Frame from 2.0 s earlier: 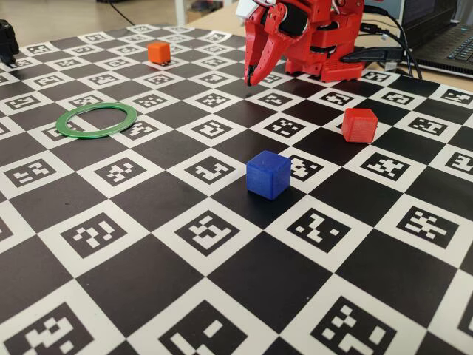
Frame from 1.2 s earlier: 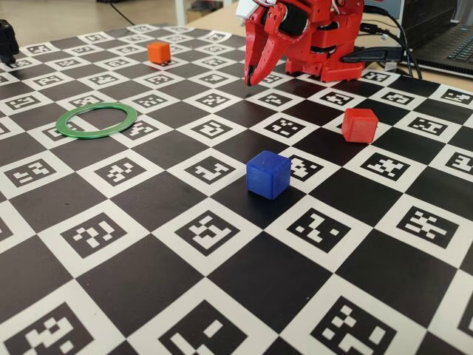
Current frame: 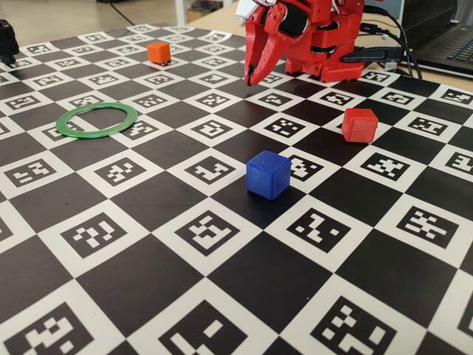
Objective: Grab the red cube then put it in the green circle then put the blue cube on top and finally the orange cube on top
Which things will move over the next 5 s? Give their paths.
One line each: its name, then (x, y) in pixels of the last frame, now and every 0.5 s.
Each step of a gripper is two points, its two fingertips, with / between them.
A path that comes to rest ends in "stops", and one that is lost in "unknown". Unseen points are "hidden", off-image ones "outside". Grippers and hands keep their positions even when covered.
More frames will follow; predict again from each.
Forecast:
red robot gripper: (252, 84)/(248, 85) (252, 84)/(248, 85) (252, 85)/(249, 86) (258, 74)/(254, 76) (286, 38)/(282, 39) (325, 13)/(323, 18) (360, 32)/(353, 29) (381, 80)/(370, 64) (381, 119)/(368, 101) (377, 136)/(364, 117) (373, 145)/(361, 126)

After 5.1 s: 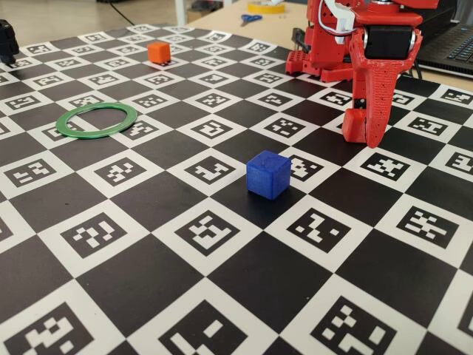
red cube: (360, 126) (360, 125) (359, 119) (357, 104) (306, 40) (188, 26) (140, 45) (109, 71) (97, 88) (97, 99) (95, 105)
red robot gripper: (372, 147)/(360, 128) (368, 145)/(359, 129) (366, 137)/(357, 124) (365, 121)/(355, 109) (308, 59)/(310, 47) (178, 42)/(198, 34) (125, 59)/(152, 51) (93, 85)/(123, 76) (80, 102)/(111, 92) (80, 113)/(111, 102) (78, 119)/(109, 109)

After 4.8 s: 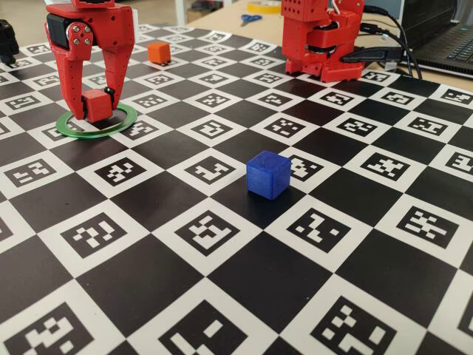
red robot gripper: (80, 119)/(111, 109) (75, 120)/(106, 110) (73, 125)/(111, 113) (54, 124)/(113, 114) (39, 101)/(109, 97) (45, 51)/(122, 56) (94, 11)/(166, 20) (171, 14)/(231, 22) (238, 46)/(289, 48) (248, 113)/(294, 100) (250, 165)/(292, 141)

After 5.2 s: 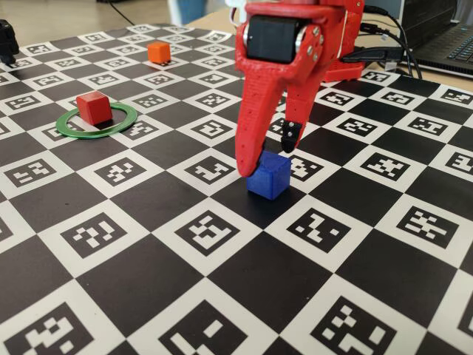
blue cube: (268, 175) (268, 175) (268, 175) (269, 174) (273, 164) (245, 109) (188, 46) (129, 22) (101, 42) (96, 64) (95, 76)
red robot gripper: (246, 176)/(287, 152) (235, 192)/(280, 166) (236, 198)/(280, 172) (251, 193)/(280, 172) (259, 183)/(284, 163) (232, 127)/(255, 108) (171, 59)/(199, 46) (110, 30)/(144, 24) (80, 50)/(116, 45) (76, 74)/(110, 66) (75, 86)/(109, 78)

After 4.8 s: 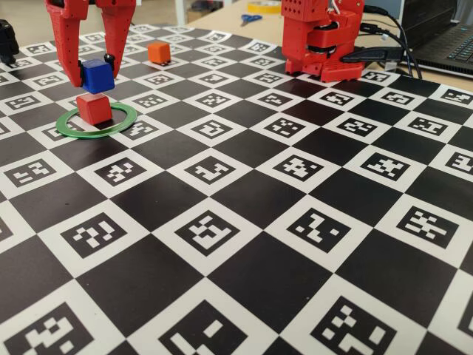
blue cube: (98, 76) (92, 75) (88, 75) (89, 80) (89, 84) stops
red robot gripper: (78, 87)/(111, 78) (72, 85)/(106, 78) (68, 84)/(102, 77) (69, 90)/(103, 82) (70, 93)/(103, 86) outside outside outside outside outside outside

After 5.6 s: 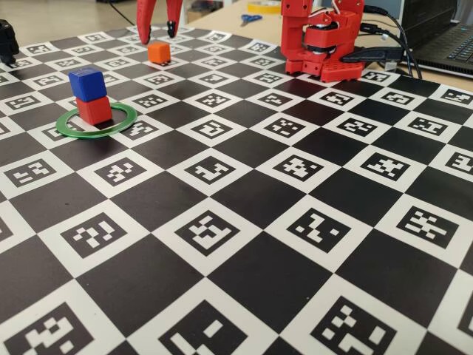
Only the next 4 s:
orange cube: (159, 53) (159, 53) (159, 53) (160, 53) (168, 52) (151, 21) hidden hidden (103, 1)
red robot gripper: (144, 44)/(172, 38) (141, 53)/(168, 47) (140, 60)/(168, 52) (149, 60)/(168, 53) (161, 60)/(176, 52) (143, 27)/(160, 21) outside outside (87, 5)/(120, 4)

